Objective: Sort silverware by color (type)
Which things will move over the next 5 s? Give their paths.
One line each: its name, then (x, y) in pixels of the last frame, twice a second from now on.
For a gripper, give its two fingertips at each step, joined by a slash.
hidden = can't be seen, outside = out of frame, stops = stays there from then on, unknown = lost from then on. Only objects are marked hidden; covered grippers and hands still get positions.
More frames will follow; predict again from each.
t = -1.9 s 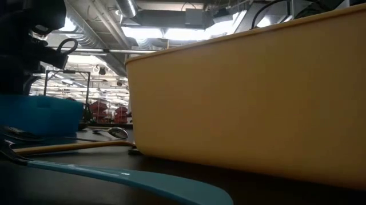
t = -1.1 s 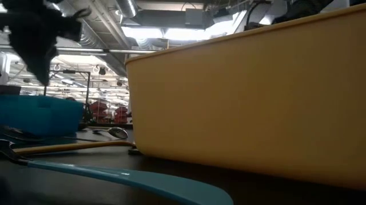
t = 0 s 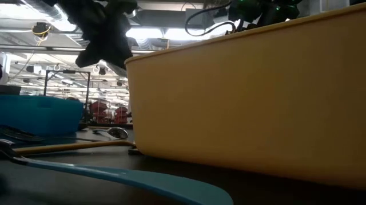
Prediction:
left gripper: (129, 74)/(135, 69) (132, 79)/(139, 72) (128, 94)/(134, 88) (126, 96)/(133, 91) (123, 97)/(131, 93) (123, 94)/(132, 90) (122, 89)/(133, 86) (118, 100)/(129, 98) (111, 119)/(120, 118) (104, 119)/(114, 119) (104, 117)/(114, 117)

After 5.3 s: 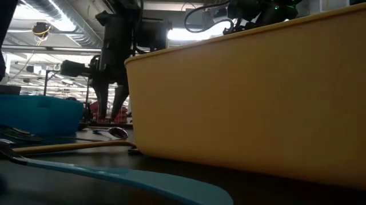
silver metal spoon: (113, 133) (113, 133) (113, 133) (113, 133) (113, 133) (114, 133) (118, 128) (122, 120) (112, 92) (95, 70) (67, 78)
left gripper: (102, 121)/(112, 121) (104, 127)/(113, 127) (104, 135)/(114, 135) (104, 137)/(114, 137) (106, 137)/(113, 137) (108, 137)/(112, 137) (112, 130)/(116, 130) (117, 118)/(120, 118) (111, 93)/(114, 93) (97, 74)/(101, 72) (63, 81)/(67, 80)

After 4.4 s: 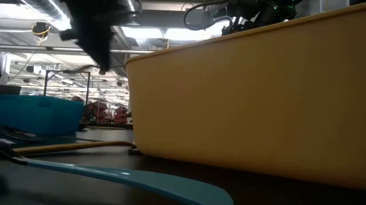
silver metal spoon: (101, 68) (73, 77) (44, 85) hidden hidden hidden hidden hidden hidden hidden hidden
left gripper: (104, 72)/(108, 71) (70, 80)/(74, 79) (35, 88)/(40, 87) (20, 92)/(26, 90) (18, 93)/(25, 91) outside outside outside outside outside outside

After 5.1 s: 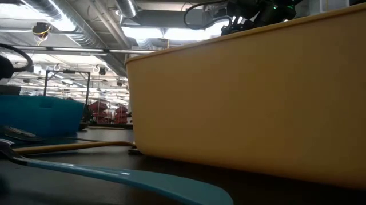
spoon with colored handle: hidden hidden (47, 87) (92, 90) hidden hidden hidden hidden hidden hidden hidden
left gripper: outside outside (42, 91)/(46, 89) (97, 88)/(100, 87) (143, 84)/(146, 83) (157, 81)/(160, 80) (159, 80)/(162, 79) (160, 80)/(162, 79) (163, 78)/(166, 77) (166, 75)/(169, 74) (166, 75)/(169, 74)
right gripper: (229, 74)/(241, 74) (229, 74)/(241, 74) (229, 74)/(240, 74) (217, 70)/(227, 72) (199, 65)/(208, 70) (184, 61)/(192, 69) (176, 58)/(184, 68) (174, 57)/(183, 67) (175, 60)/(183, 70) (177, 65)/(183, 73) (179, 69)/(182, 73)

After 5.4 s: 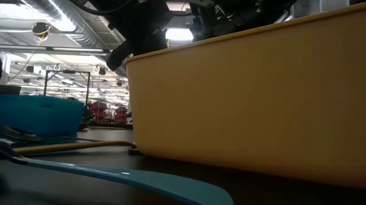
spoon with colored handle: hidden hidden (170, 55) (196, 26) (236, 18) hidden hidden hidden hidden hidden hidden
left gripper: (167, 75)/(170, 74) (165, 71)/(176, 66) (163, 67)/(174, 60) (150, 59)/(163, 51) (127, 88)/(139, 81) (129, 87)/(141, 81) stops
right gripper: (179, 69)/(181, 72) (179, 67)/(181, 69) (179, 54)/(181, 56) (202, 31)/(205, 34) (245, 20)/(248, 23) (269, 32)/(272, 35) (293, 44)/(296, 46) (308, 53)/(311, 55) (317, 60)/(320, 62) (315, 57)/(317, 59) (277, 32)/(280, 35)

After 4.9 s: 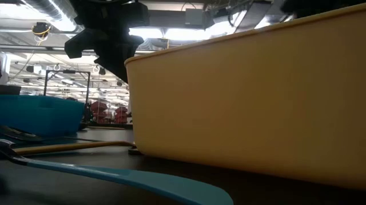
right gripper: (283, 34)/(286, 36) (252, 24)/(254, 27) (280, 43)/(283, 45) (300, 48)/(303, 51) (311, 53)/(314, 55) (322, 58)/(325, 60) (327, 61)/(332, 62) (329, 63)/(337, 64) (326, 57)/(340, 59) (325, 57)/(339, 59) (320, 60)/(335, 62)

